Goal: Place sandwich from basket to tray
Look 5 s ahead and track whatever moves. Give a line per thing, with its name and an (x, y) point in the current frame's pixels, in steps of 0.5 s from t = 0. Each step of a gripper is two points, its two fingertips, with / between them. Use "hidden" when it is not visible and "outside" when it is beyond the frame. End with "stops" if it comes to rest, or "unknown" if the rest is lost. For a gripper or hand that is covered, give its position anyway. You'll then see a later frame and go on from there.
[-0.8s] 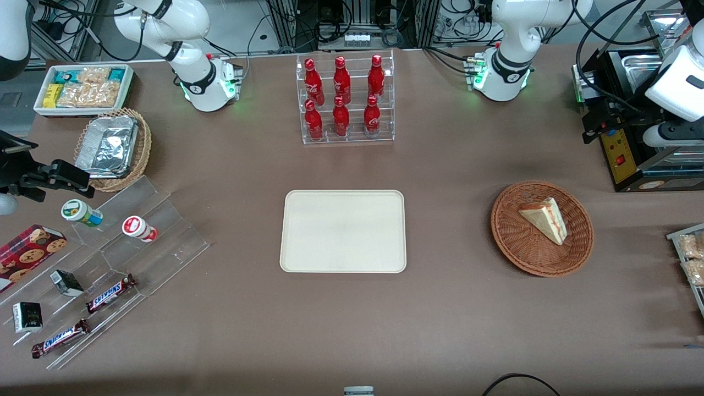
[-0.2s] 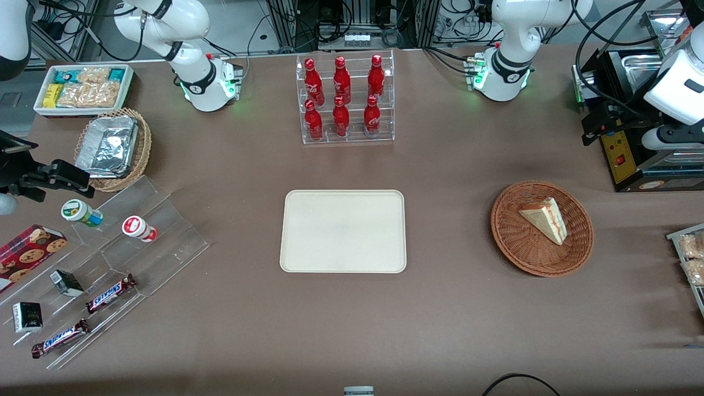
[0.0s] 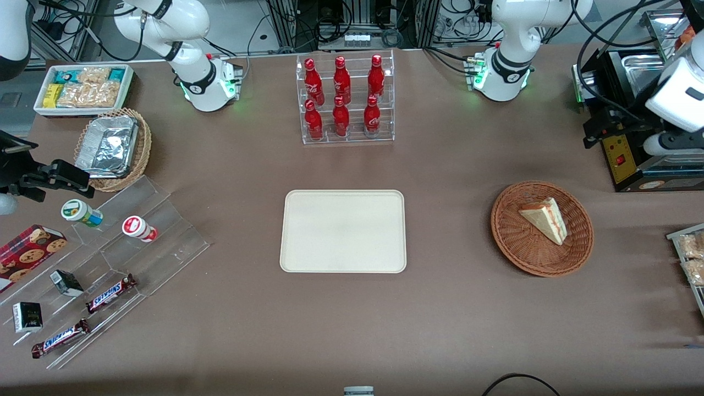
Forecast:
triangular sandwich: (546, 220) (546, 220) (546, 220) (546, 220) (546, 220) (546, 220) (546, 220) (546, 220) (547, 221) (516, 228) (447, 237)
gripper: (588, 145)/(635, 142) (619, 173)/(660, 163) (613, 203)/(647, 187) (599, 224)/(622, 201) (574, 227)/(589, 202) (559, 226)/(572, 202) (548, 227)/(562, 203) (538, 224)/(551, 203) (544, 215)/(551, 205) (516, 224)/(525, 217) (429, 227)/(438, 223)

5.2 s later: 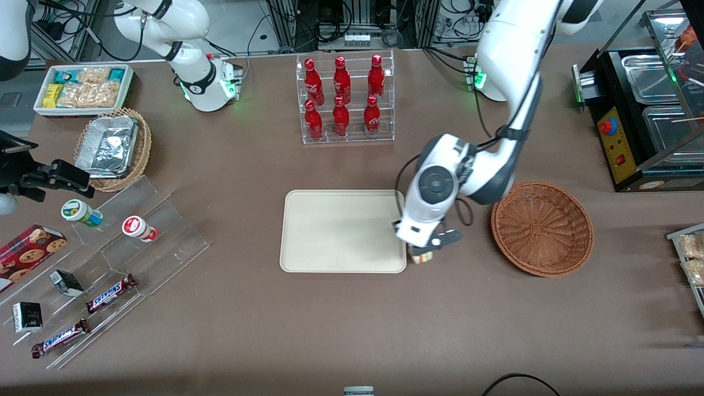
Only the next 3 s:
triangular sandwich: (422, 240) (379, 232) stops
gripper: (409, 230)/(419, 226) (373, 223)/(383, 222) (373, 224)/(388, 224) (374, 228)/(404, 224) (466, 235)/(499, 221) (562, 200)/(602, 189) (589, 157)/(634, 153)

